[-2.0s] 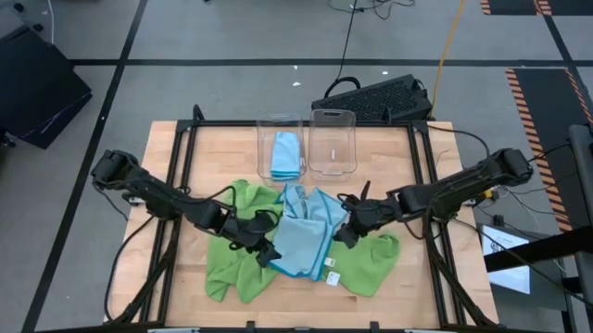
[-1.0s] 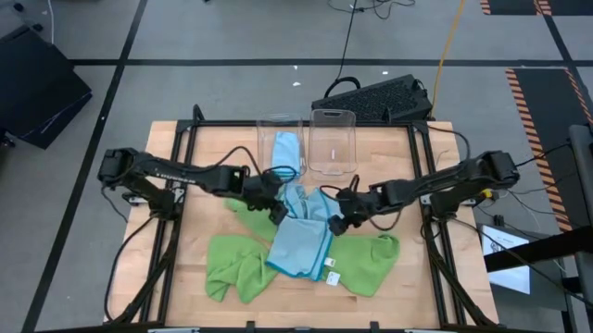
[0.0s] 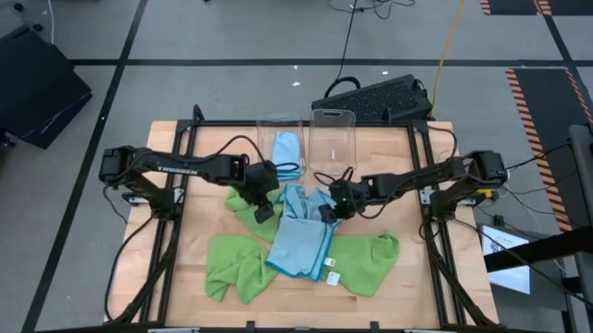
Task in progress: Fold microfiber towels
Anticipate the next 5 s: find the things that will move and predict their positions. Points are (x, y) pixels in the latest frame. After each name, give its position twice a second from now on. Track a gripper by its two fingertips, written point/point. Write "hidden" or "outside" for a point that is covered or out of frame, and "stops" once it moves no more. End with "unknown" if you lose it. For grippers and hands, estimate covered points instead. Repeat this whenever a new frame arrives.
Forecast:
light blue microfiber towel: (300, 247) (300, 247) (300, 247) (300, 247) (301, 245) (303, 242) (307, 236) (307, 235) (304, 235) (302, 239) (302, 242)
robot's left gripper: (267, 203)/(272, 214) (272, 204)/(278, 214) (277, 202)/(284, 212) (285, 200)/(291, 209) (294, 197)/(296, 210) (302, 208)/(303, 218) (297, 211)/(297, 220) (292, 218)/(292, 219) (289, 214)/(289, 214) (286, 228)/(286, 228) (284, 229)/(284, 229)
robot's right gripper: (321, 220)/(331, 218) (320, 225)/(328, 221) (320, 232)/(325, 230) (321, 231)/(321, 231) (318, 230)/(318, 230) (319, 225)/(319, 225) (321, 219)/(321, 219) (322, 217)/(322, 217) (323, 217)/(323, 217) (322, 232)/(322, 232) (317, 239)/(317, 239)

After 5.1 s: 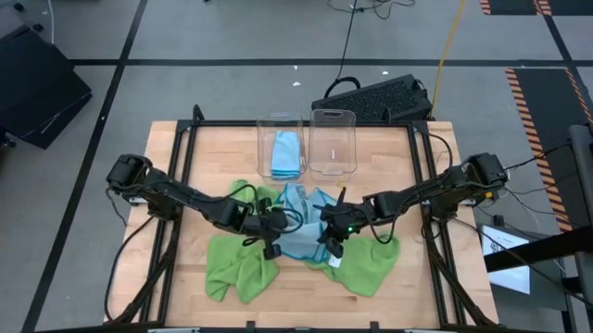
robot's left gripper: (285, 230)/(285, 231) (286, 237)/(286, 238) (284, 238)/(285, 244) (290, 243)/(292, 253) (297, 244)/(298, 246) (299, 237)/(299, 238) (294, 243)/(294, 243) (294, 242)/(294, 242) (294, 240)/(294, 241) stops
robot's right gripper: (318, 242)/(318, 242) (320, 247)/(321, 244) (320, 253)/(322, 247) (310, 247)/(311, 243) (309, 249)/(309, 248) (316, 239)/(316, 238) (330, 246)/(337, 244) (317, 253)/(326, 255) (312, 256)/(320, 257) (319, 252)/(329, 253) (311, 249)/(321, 251)

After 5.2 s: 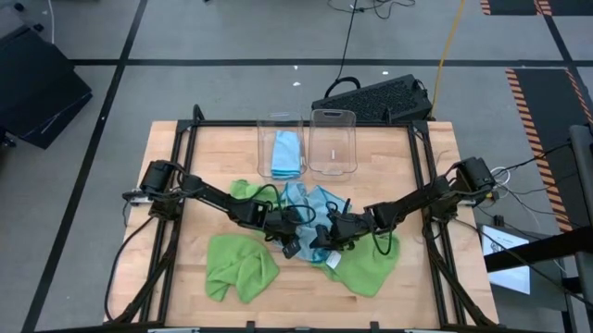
robot's left gripper: (296, 237)/(296, 237) (296, 237)/(296, 238) (296, 236)/(296, 237) (296, 235)/(296, 236) (296, 235)/(297, 236) (296, 234)/(297, 235) (298, 234)/(298, 235) (300, 234)/(300, 234) (301, 233)/(301, 233) (303, 234)/(303, 234) (302, 221)/(303, 224)
robot's right gripper: (309, 247)/(318, 250) (323, 253)/(334, 253) (321, 243)/(332, 243) (321, 248)/(331, 248) (329, 263)/(339, 260) (346, 270)/(357, 267) (341, 258)/(351, 258) (329, 250)/(341, 249) (326, 249)/(337, 250) (316, 245)/(327, 247) (317, 246)/(328, 247)

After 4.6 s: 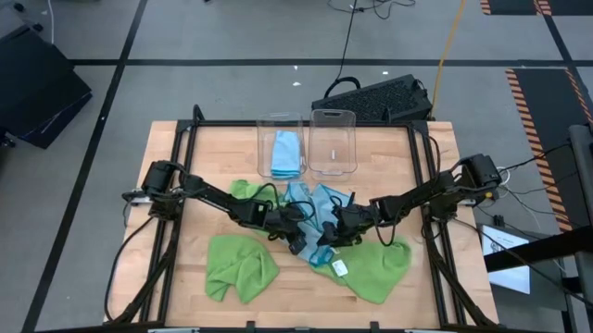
robot's left gripper: (304, 234)/(304, 234) (296, 212)/(298, 217) (288, 208)/(296, 216) (289, 207)/(299, 215) (281, 220)/(291, 229) (283, 226)/(292, 235) (286, 231)/(294, 236) (286, 233)/(295, 237) (292, 234)/(302, 236) stops
robot's right gripper: (316, 245)/(327, 247) (317, 246)/(327, 247) (320, 247)/(329, 247) (327, 255)/(337, 256) (323, 248)/(334, 250) (318, 244)/(329, 246) (315, 250)/(321, 248) (315, 258)/(317, 257) (317, 252)/(318, 252) (318, 245)/(319, 245) (318, 242)/(319, 241)

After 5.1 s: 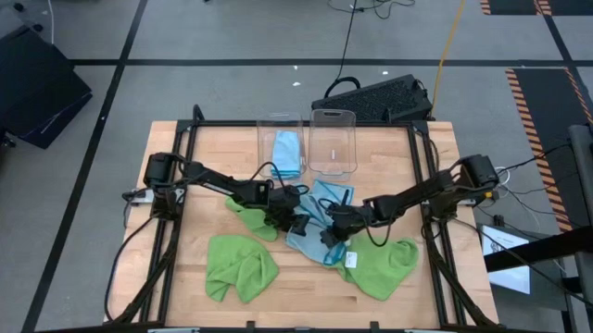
light blue microfiber towel: (314, 240) (313, 240) (311, 241) (309, 242) (308, 243) (308, 243) (308, 237) (303, 218) (291, 183) (283, 146) (285, 150)
robot's left gripper: (295, 234)/(305, 236) (291, 231)/(301, 234) (292, 233)/(302, 234) (294, 234)/(304, 235) (295, 235)/(305, 236) (299, 237)/(300, 237) (300, 233)/(300, 233) (293, 214)/(293, 215) (279, 172)/(279, 173) (273, 138)/(274, 139) (278, 153)/(278, 153)
robot's right gripper: (320, 241)/(321, 241) (328, 249)/(328, 249) (329, 251)/(329, 251) (328, 249)/(328, 249) (327, 248)/(327, 248) (327, 247)/(327, 247) (326, 244)/(326, 244) (326, 230)/(326, 230) (338, 216)/(338, 216) stops

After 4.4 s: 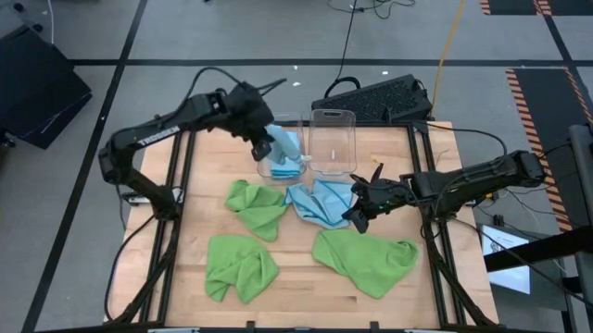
robot's left gripper: (273, 140)/(274, 140) (278, 148)/(278, 149) (279, 159)/(279, 159) (286, 149)/(286, 151) (287, 138)/(289, 145) (281, 128)/(285, 138) (296, 142)/(297, 146) (294, 147)/(296, 150) (300, 148)/(302, 151) (299, 199)/(303, 205) (299, 204)/(304, 210)
robot's right gripper: (342, 216)/(342, 216) (342, 216)/(343, 216) (342, 211)/(342, 210) (342, 211)/(342, 211) (342, 212)/(342, 212) (342, 214)/(342, 213) (343, 219)/(343, 219) (343, 220)/(343, 220) (347, 216)/(347, 216) (357, 224)/(359, 222) (355, 225)/(363, 224)

